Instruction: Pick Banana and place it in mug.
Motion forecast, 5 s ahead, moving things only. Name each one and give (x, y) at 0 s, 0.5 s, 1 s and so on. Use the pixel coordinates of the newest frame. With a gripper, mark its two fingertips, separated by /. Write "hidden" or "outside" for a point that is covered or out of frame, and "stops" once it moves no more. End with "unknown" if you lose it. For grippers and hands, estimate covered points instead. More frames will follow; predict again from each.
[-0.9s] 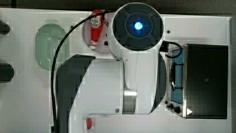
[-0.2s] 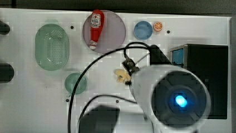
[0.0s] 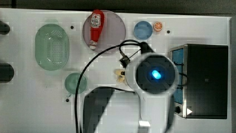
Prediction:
peeled yellow toy banana: (123, 76) hidden hidden hidden hidden hidden hidden hidden (70, 86) hidden hidden
gripper: (142, 83)/(127, 66) (131, 89)/(117, 81) (130, 79)/(115, 76) (131, 81)/(118, 79) (129, 80)/(122, 79) (128, 72)/(121, 71) (118, 78)/(109, 76) (88, 86)/(79, 84) (72, 92)/(64, 89) (83, 96)/(72, 90) (79, 93)/(64, 86)

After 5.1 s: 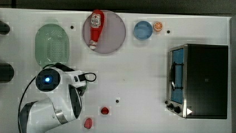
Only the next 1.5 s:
gripper: (79, 91)/(63, 83) (104, 77)/(89, 64) (149, 79)/(134, 57) (151, 91)/(134, 67)

